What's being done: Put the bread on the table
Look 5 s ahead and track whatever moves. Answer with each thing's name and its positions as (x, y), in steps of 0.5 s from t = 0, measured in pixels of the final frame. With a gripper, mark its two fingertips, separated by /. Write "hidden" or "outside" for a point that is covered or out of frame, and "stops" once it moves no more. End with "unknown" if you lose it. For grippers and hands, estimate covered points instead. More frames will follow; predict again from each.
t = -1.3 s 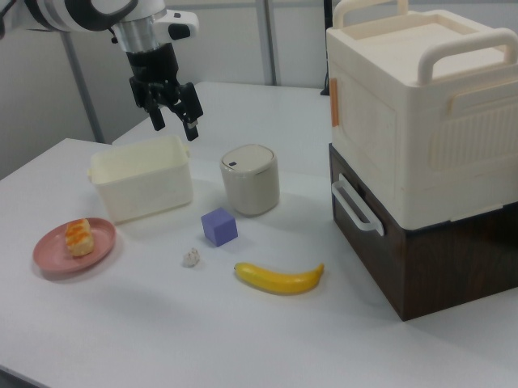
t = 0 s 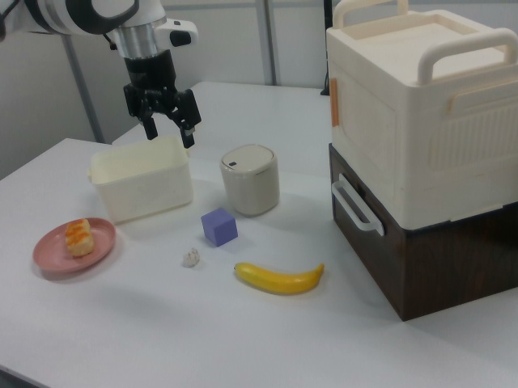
bread with orange topping: (79, 238) (79, 238) (79, 238) (79, 238) (79, 238) (79, 238) (81, 238) (83, 238) (96, 230) (118, 238) (146, 268)
gripper: (190, 146)/(156, 139) (163, 178)/(125, 185) (124, 207)/(86, 226) (84, 215)/(51, 229) (81, 214)/(53, 221) (83, 232)/(56, 241) (90, 235)/(67, 242) (91, 240)/(87, 242) (82, 223)/(78, 225) (139, 230)/(135, 232) (159, 250)/(148, 256)

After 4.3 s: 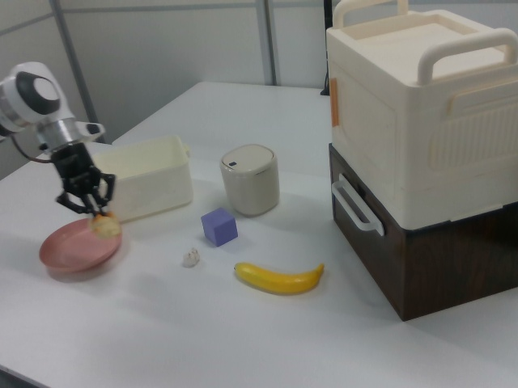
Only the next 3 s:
bread with orange topping: (105, 224) (133, 254) (160, 284) (174, 297) stops
gripper: (105, 225)/(101, 227) (155, 245)/(151, 248) (164, 241)/(138, 256) (168, 201)/(134, 215) (197, 164)/(166, 161) (211, 128)/(185, 117) (204, 137)/(179, 126)

